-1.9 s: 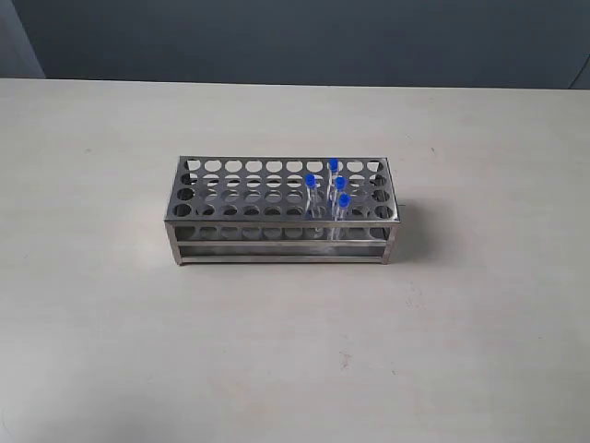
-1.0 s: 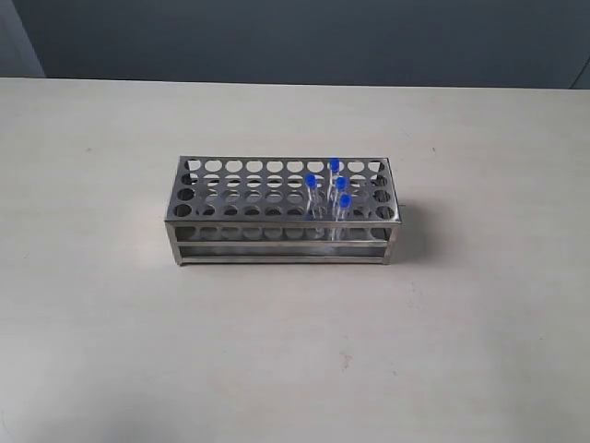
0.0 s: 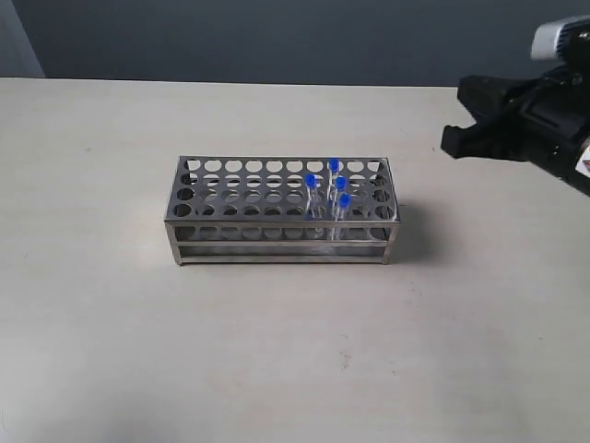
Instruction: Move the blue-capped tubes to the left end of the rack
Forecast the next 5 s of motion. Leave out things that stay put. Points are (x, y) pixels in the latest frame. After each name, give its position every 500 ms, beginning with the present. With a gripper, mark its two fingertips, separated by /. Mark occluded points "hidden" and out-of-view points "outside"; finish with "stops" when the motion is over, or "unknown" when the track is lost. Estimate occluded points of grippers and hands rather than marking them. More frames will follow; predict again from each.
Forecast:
blue-capped test tube: (338, 219) (338, 219) (338, 219) (338, 219) (338, 219) (338, 219) (342, 217) (334, 204) (255, 125) (202, 89) (189, 118)
robot's right gripper: (465, 83)/(465, 83) (342, 196)/(372, 169) (333, 218)/(361, 193) (333, 210)/(360, 188) (335, 208)/(361, 187) (324, 211)/(350, 187) (333, 208)/(341, 201) (339, 199)/(348, 191) (294, 59)/(306, 49) (180, 90)/(189, 81) (166, 121)/(175, 112)

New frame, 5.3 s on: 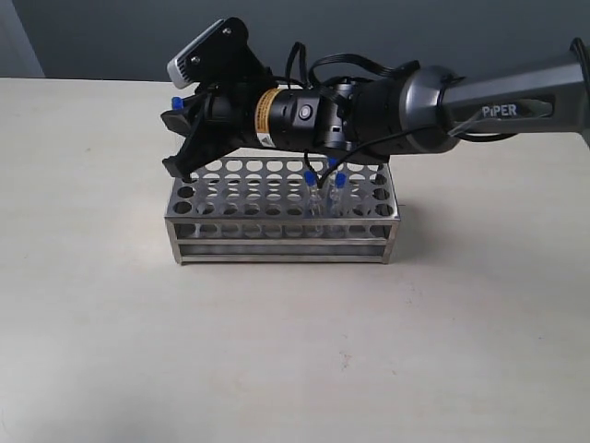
blue-capped test tube: (181, 136) (196, 148) (196, 149) (196, 154) (195, 164) (194, 170) stops
robot's right gripper: (171, 124)/(180, 115) (185, 131)/(194, 122) (184, 132)/(193, 123) (183, 134)/(192, 126) (183, 152)/(192, 144) (176, 163)/(188, 152) (230, 53)/(250, 37) (306, 148)/(325, 133) (335, 162)/(357, 145) (322, 55)/(346, 43) (483, 21)/(518, 21)

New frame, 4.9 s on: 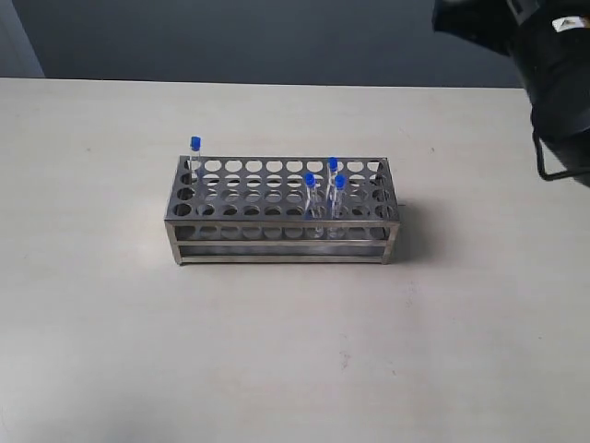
blue-capped test tube: (336, 206) (335, 206) (331, 206) (331, 205) (331, 172) (299, 74) (185, 132) (189, 140) (191, 172) (194, 190) (194, 190)
robot's right gripper: outside (356, 130)/(381, 120) (330, 170)/(371, 151) (319, 188)/(357, 166) (331, 183)/(342, 177) (278, 26)/(291, 18) (169, 112)/(179, 104) (175, 123)/(185, 114) (178, 151)/(187, 143) (174, 149)/(195, 130) (312, 55)/(338, 36)

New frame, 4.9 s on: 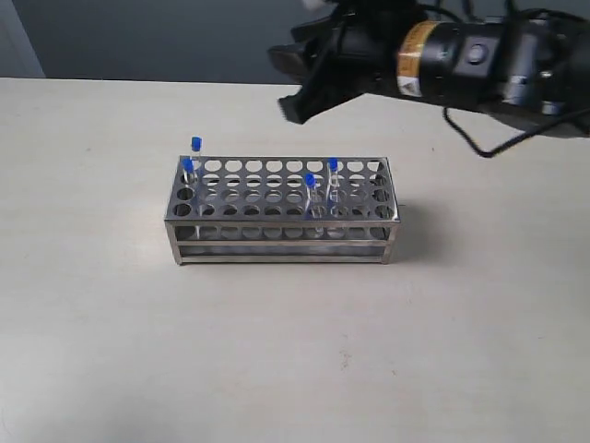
blue-capped test tube: (332, 188) (332, 188) (332, 188) (332, 188) (335, 175) (329, 75) (214, 128) (181, 162) (189, 195) (192, 204) (193, 204)
robot's right gripper: (269, 57)/(294, 35) (342, 128)/(366, 112) (326, 150)/(353, 132) (315, 158)/(341, 142) (325, 164)/(334, 159) (333, 67)/(344, 61) (168, 113)/(177, 104) (158, 146)/(167, 137) (155, 167)/(177, 144) (226, 88)/(251, 60) (311, 147)/(338, 124)

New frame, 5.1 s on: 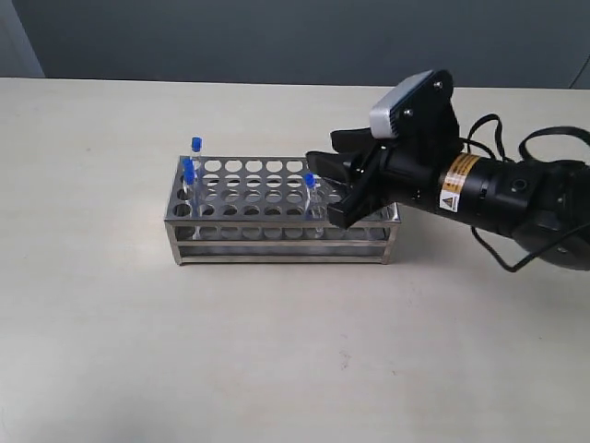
blue-capped test tube: (314, 205) (314, 205) (315, 174) (246, 111) (168, 169) (167, 174) (176, 184) (178, 199) (180, 215) stops
robot's right gripper: (307, 159)/(333, 137) (294, 176)/(317, 158) (300, 151)/(309, 145) (192, 68)/(202, 59) (136, 155)/(145, 146) (138, 154)/(147, 145) (150, 165)/(158, 156) (147, 188)/(155, 179) (133, 209)/(161, 175) (179, 48)/(182, 45) outside

